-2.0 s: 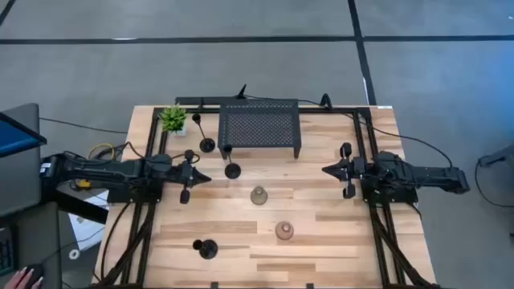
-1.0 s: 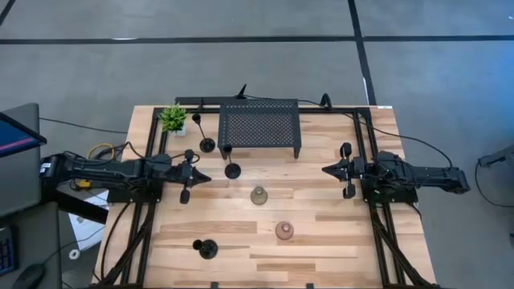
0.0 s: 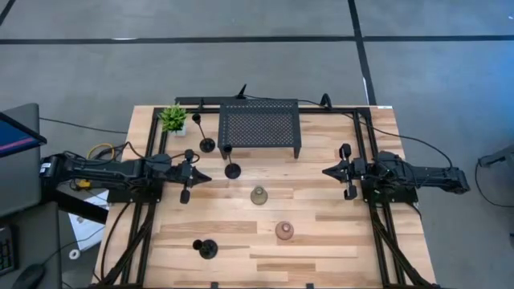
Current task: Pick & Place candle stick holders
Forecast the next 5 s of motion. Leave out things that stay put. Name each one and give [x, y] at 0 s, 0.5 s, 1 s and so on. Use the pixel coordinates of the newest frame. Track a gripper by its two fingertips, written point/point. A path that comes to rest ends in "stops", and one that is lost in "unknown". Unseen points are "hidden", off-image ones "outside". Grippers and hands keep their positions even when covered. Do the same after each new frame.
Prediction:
robot's left gripper: [212, 180]/[212, 180] [212, 180]/[212, 180] [212, 179]/[212, 179] [213, 178]/[213, 178] [213, 177]/[213, 178] [213, 177]/[213, 177] [213, 182]/[213, 183] [203, 155]/[203, 155] [195, 144]/[197, 146] [194, 137]/[203, 144] [200, 130]/[207, 135]

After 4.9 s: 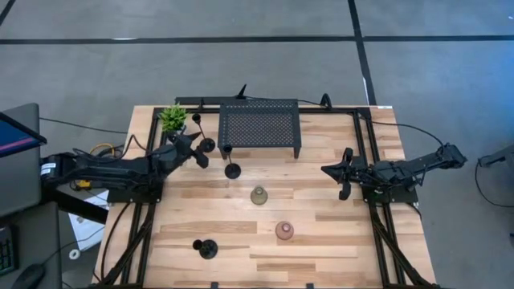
tall black candlestick holder: [203, 133] [203, 134] [204, 134] [205, 133] [206, 127] [209, 112] [218, 96] [228, 96] [232, 96] stops
robot's left gripper: [201, 132]/[207, 138] [201, 128]/[207, 132] [203, 128]/[206, 130] [204, 129]/[205, 130] [206, 122]/[206, 123] [203, 102]/[204, 102] [218, 88]/[218, 88] [228, 89]/[229, 90] [229, 90]/[231, 91] [227, 88]/[232, 92] [218, 91]/[227, 98]

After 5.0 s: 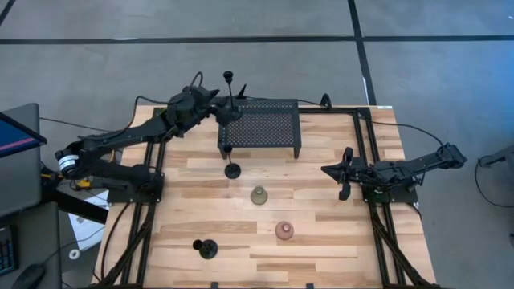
robot's left gripper: [218, 91]/[227, 98] [211, 108]/[216, 116] [210, 147]/[210, 149] [209, 173]/[209, 173] [215, 173]/[215, 173] [219, 169]/[219, 172] [228, 163]/[228, 172] [227, 155]/[228, 165] [234, 154]/[235, 163] [234, 158]/[235, 162] [235, 159]/[235, 160]

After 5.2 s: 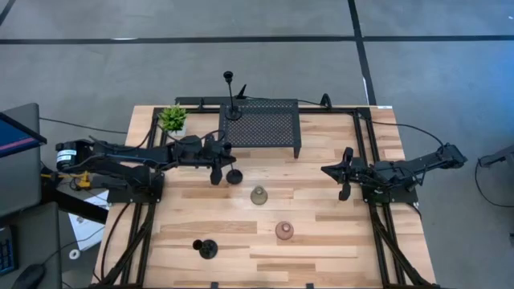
medium black candlestick holder: [232, 164] [232, 165] [233, 150] [232, 131] [232, 115] stops
robot's left gripper: [235, 160]/[235, 161] [234, 162]/[234, 162] [234, 136]/[234, 136] [230, 113]/[230, 113] [233, 109]/[233, 109] [232, 110]/[232, 110] [230, 110]/[231, 111] [230, 109]/[232, 111] [229, 107]/[234, 112] [224, 103]/[231, 112] [221, 117]/[223, 124]

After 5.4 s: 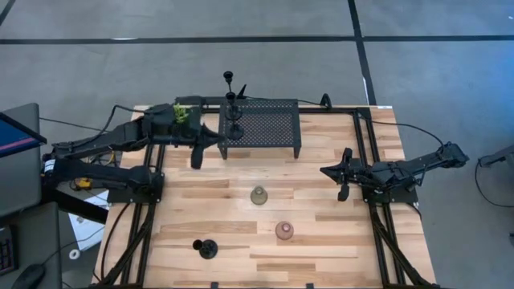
green glass candle holder: [259, 195] [259, 195] [259, 195] [259, 195] [259, 195] [259, 195] [268, 196] [277, 197] [282, 197] stops
robot's left gripper: [224, 139]/[224, 139] [222, 166]/[222, 166] [221, 178]/[221, 178] [219, 183]/[219, 183] [225, 189]/[225, 189] [240, 193]/[240, 193] [256, 191]/[256, 191] [271, 194]/[271, 195] [270, 195]/[270, 195] [247, 184]/[247, 184] [240, 180]/[240, 180]
robot's right gripper: [320, 169]/[320, 169] [320, 172]/[320, 172] [320, 175]/[320, 175] [320, 177]/[320, 177] [320, 175]/[320, 175] [320, 172]/[320, 172] [320, 172]/[320, 172] [320, 172]/[320, 172] [319, 176]/[319, 176] [313, 183]/[313, 183] [303, 189]/[303, 189]

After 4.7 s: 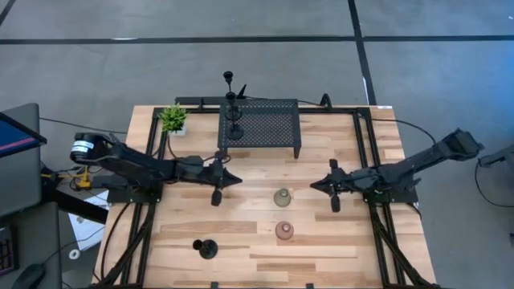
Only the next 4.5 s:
green glass candle holder: [282, 197] [282, 197] [281, 197] [281, 196] [280, 197] [280, 198] [274, 191] [266, 164] [260, 131] [255, 115]
robot's right gripper: [310, 186]/[310, 186] [301, 191]/[301, 189] [288, 198]/[289, 188] [277, 199]/[279, 187] [275, 200]/[276, 191] [275, 199]/[276, 192] [267, 193]/[268, 187] [260, 163]/[261, 156] [254, 128]/[256, 122] [246, 113]/[249, 108]

